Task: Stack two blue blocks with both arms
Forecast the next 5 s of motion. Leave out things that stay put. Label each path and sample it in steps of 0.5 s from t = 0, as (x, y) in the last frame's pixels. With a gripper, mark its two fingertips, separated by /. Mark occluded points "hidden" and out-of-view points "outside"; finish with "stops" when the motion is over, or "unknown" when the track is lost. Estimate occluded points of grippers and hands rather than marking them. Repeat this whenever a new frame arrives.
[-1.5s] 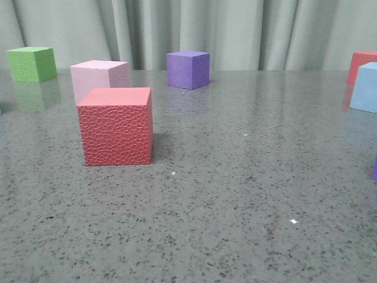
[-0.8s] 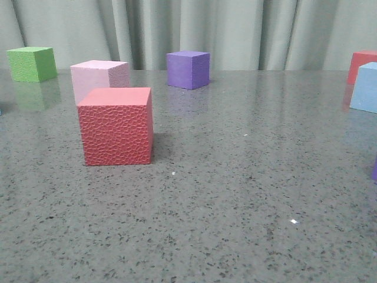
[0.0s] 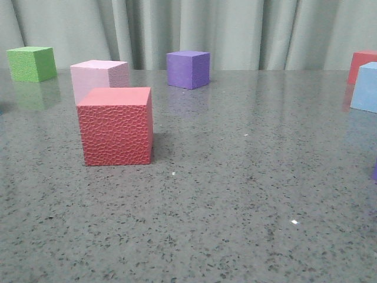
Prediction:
robot's right gripper: outside outside outside outside outside outside outside outside (369, 42)/outside (370, 54)/outside (366, 68)/outside

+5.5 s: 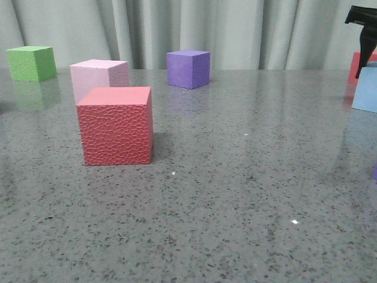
light blue block: (376, 87) (376, 88) (326, 77) (276, 67) (243, 65) (237, 78) (236, 87) (234, 90) stops
robot's right gripper: (366, 75)/outside (368, 75)/outside (347, 16)/outside (257, 16)/(292, 28) (216, 53)/(250, 65) (215, 67)/(248, 78) (215, 68)/(248, 79) (213, 68)/(249, 79) (213, 20)/(249, 32) outside outside

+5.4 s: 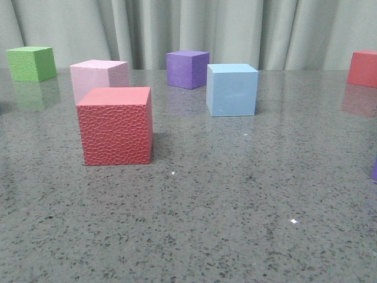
light blue block: hidden hidden hidden hidden hidden hidden hidden (0, 93) (0, 88) (10, 63) (63, 10)

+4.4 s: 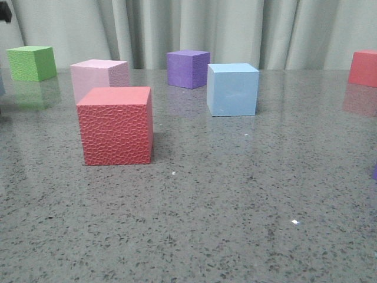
light blue block: (0, 73) (52, 21) (138, 4) (205, 12) (219, 15) (223, 16) (226, 24) (231, 33) (232, 34) (231, 34) (231, 38)
robot's left gripper: outside outside outside outside outside outside outside (206, 8)/outside (206, 9)/outside (206, 9)/outside (205, 12)/(237, 2)

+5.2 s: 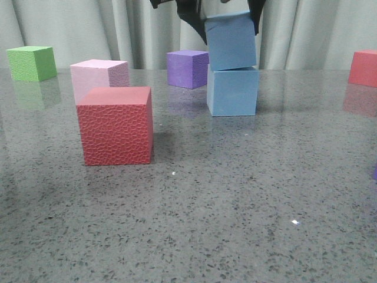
robot's left gripper: (206, 15)/(237, 7) (205, 15)/(236, 6) (203, 15)/(240, 5) (202, 16)/(244, 4) (199, 2)/outside outside outside outside outside outside outside

